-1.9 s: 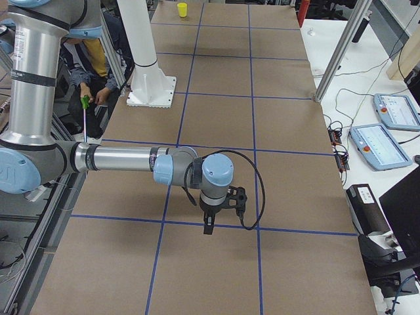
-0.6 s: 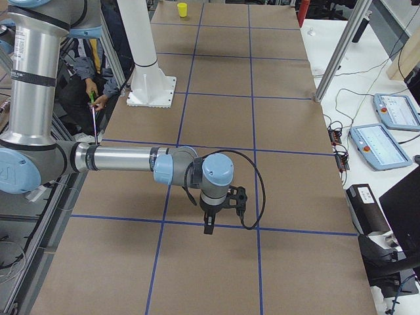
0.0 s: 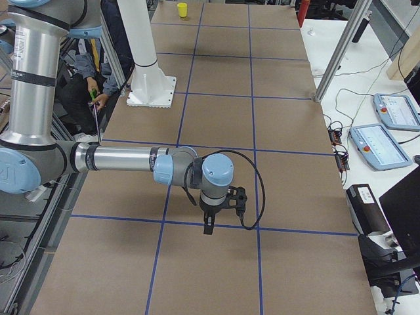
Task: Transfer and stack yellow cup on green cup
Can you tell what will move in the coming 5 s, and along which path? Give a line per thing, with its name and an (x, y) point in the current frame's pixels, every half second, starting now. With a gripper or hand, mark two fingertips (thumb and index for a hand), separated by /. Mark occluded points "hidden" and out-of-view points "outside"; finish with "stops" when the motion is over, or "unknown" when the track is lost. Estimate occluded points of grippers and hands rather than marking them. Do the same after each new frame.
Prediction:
seated person's right hand (as seen in image): (93, 102)/(96, 109) (93, 103)/(96, 110) (93, 103)/(96, 111) (93, 103)/(97, 111) (94, 102)/(97, 110) (96, 102)/(99, 111) (97, 102)/(101, 111) (98, 101)/(101, 109) (96, 93)/(100, 102) (102, 95)/(105, 103) (104, 95)/(107, 103)
second person's hand: outside outside outside outside outside outside outside (403, 11)/(406, 18) (400, 12)/(402, 20) (398, 13)/(400, 21) (396, 13)/(398, 21)
robot's left gripper: outside outside outside outside outside outside outside outside (190, 3)/(199, 1) (186, 8)/(195, 5) (182, 12)/(189, 9)
robot's right gripper: (209, 206)/(208, 229) (210, 206)/(209, 229) (210, 206)/(208, 229) (209, 206)/(208, 229) (209, 206)/(208, 229) (204, 209)/(202, 232) stops

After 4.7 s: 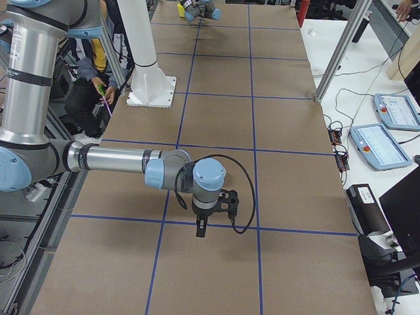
second person's hand: (397, 13)/(399, 21) (396, 13)/(397, 21) (395, 13)/(396, 21) (394, 14)/(396, 21) (394, 13)/(395, 21) (395, 11)/(396, 18) (395, 9)/(397, 16) (397, 7)/(398, 13) (400, 5)/(402, 11) outside outside
robot's left gripper: (184, 10)/(192, 8) (180, 11)/(188, 9) (179, 11)/(186, 8) (178, 10)/(185, 7) (177, 11)/(183, 8) (177, 10)/(182, 8) (176, 8)/(181, 6) outside outside outside outside

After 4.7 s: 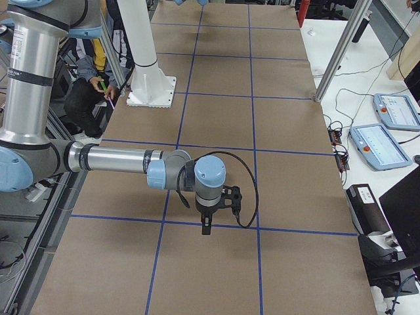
yellow cup: hidden hidden hidden hidden hidden (261, 1) (259, 3) (257, 7) (251, 9) (243, 10) (243, 12)
robot's left gripper: outside outside outside outside outside outside/(263, 1) (264, 2)/(261, 6) (263, 9)/(256, 13) (252, 14)/(242, 15) (247, 15)/(236, 15) (248, 18)/(237, 18)
robot's right gripper: (206, 207)/(206, 230) (209, 205)/(210, 228) (211, 204)/(213, 227) (215, 202)/(217, 225) (216, 201)/(220, 223) (219, 199)/(223, 221) (223, 196)/(228, 218) (224, 190)/(230, 212) (229, 182)/(237, 203) (247, 153)/(254, 174) (264, 105)/(267, 126)

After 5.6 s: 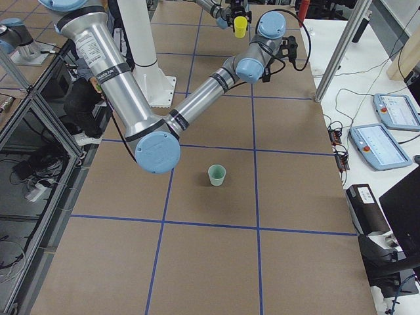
yellow cup: (240, 27) (238, 32) (237, 37) (235, 41) stops
robot's left gripper: (246, 30)/(234, 32) (240, 37)/(229, 39) (240, 42)/(228, 43) stops
robot's right gripper: (263, 60)/(264, 80) (256, 37)/(257, 57) (249, 31)/(250, 49) (245, 33)/(248, 49) (240, 34)/(243, 48) (236, 35)/(239, 48) (236, 38)/(238, 51) (236, 41)/(238, 53) (234, 42)/(236, 52) stops

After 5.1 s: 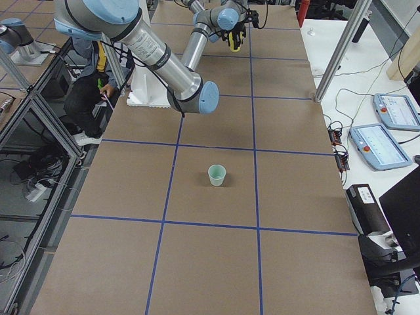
yellow cup: (235, 42) (235, 42) (234, 43) (236, 46) (241, 50) (255, 57) (259, 68) (262, 80) (265, 92) (259, 105) (242, 126)
robot's left gripper: (241, 44)/(229, 46) (240, 44)/(229, 46) (240, 44)/(229, 47) (241, 43)/(227, 46) (242, 43)/(227, 47) (244, 45)/(229, 48) (254, 45)/(241, 49) (257, 33)/(246, 39) (252, 15)/(245, 22) outside/(238, 3) outside
robot's right gripper: (234, 43)/(235, 50) (233, 42)/(234, 49) (233, 44)/(234, 47) (235, 47)/(236, 48) (240, 53)/(240, 53) (254, 59)/(254, 59) (263, 71)/(263, 71) (265, 83)/(265, 83) (265, 95)/(265, 95) (260, 107)/(261, 108) (243, 133)/(243, 133)

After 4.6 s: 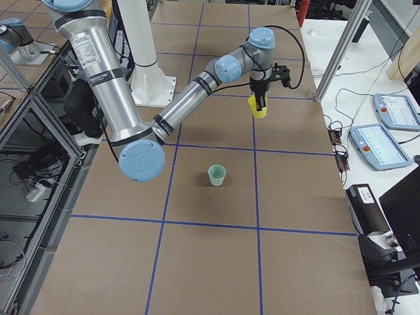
yellow cup: (258, 107) (240, 129) (221, 151) (216, 161) (217, 167) (217, 173) (217, 174) (217, 174) hidden hidden hidden
robot's left gripper: outside/(237, 1) outside outside outside stops
robot's right gripper: (259, 110)/(259, 111) (239, 138)/(239, 139) (219, 159)/(219, 159) (218, 166)/(218, 167) (218, 170)/(218, 171) (218, 170)/(218, 171) (219, 169)/(219, 171) (224, 161)/(226, 173) (231, 175)/(234, 195) (219, 208)/(220, 231) (213, 216)/(213, 240)

